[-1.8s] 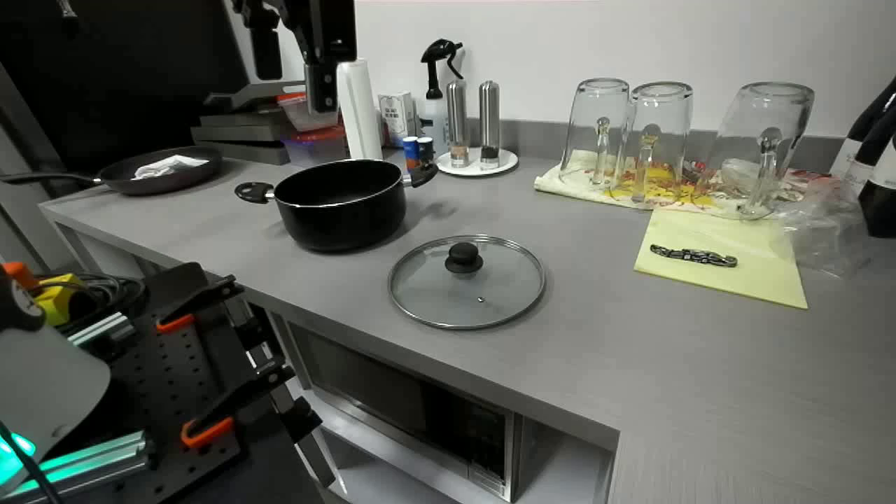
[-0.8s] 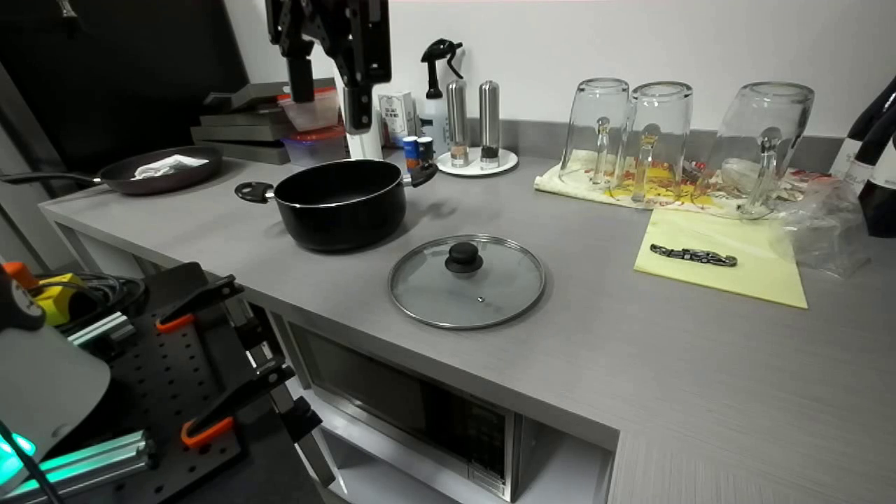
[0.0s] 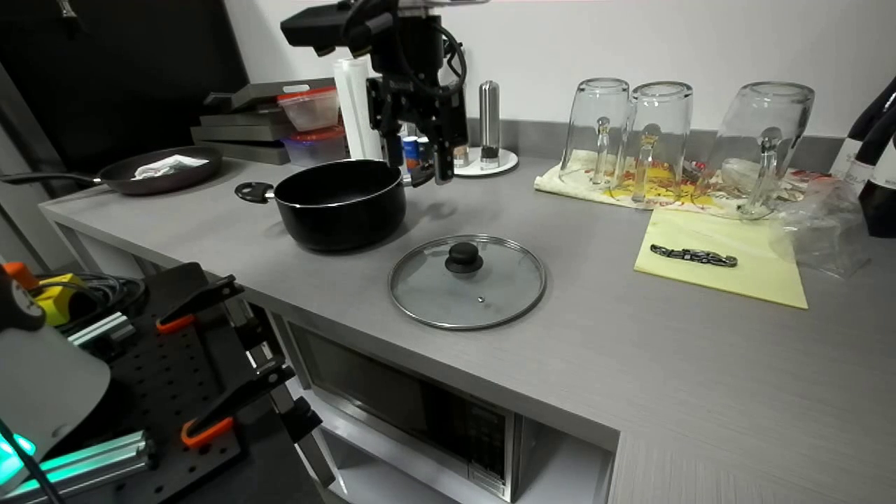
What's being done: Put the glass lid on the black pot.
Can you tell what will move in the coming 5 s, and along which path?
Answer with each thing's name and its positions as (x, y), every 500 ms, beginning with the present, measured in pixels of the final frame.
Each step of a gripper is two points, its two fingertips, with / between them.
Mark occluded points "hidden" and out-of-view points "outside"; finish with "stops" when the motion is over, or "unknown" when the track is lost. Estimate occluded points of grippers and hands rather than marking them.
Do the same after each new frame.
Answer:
glass lid with black knob: (466, 280) (466, 280) (466, 280) (466, 280) (467, 281) (471, 279) (476, 258) (475, 220) (447, 173) (415, 155) (387, 156)
gripper: (443, 182)/(398, 168) (482, 216)/(441, 200) (493, 240)/(454, 224) (493, 259)/(457, 241) (492, 268)/(459, 251) (483, 265)/(465, 255) (487, 249)/(467, 240) (492, 198)/(469, 194) (462, 144)/(438, 146) (421, 117)/(397, 121) (388, 119)/(365, 124)

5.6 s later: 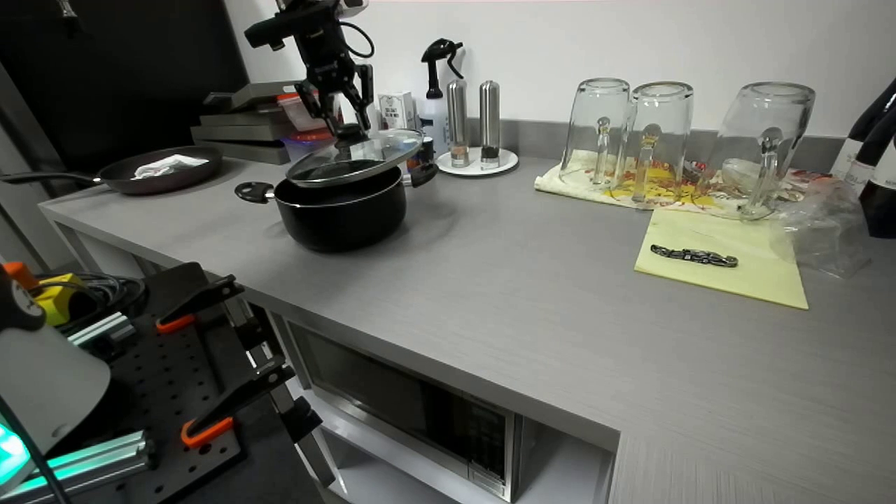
glass lid with black knob: (354, 157) (348, 165) (344, 171) (341, 174) (338, 176) (337, 176) stops
gripper: (366, 133)/(343, 139) (358, 144)/(336, 149) (356, 150)/(334, 155) (353, 151)/(332, 155) (349, 153)/(327, 158) (348, 155)/(327, 159) (347, 158)/(325, 161) (347, 162)/(325, 164) (348, 162)/(323, 165) (355, 164)/(313, 168) (356, 155)/(314, 160)

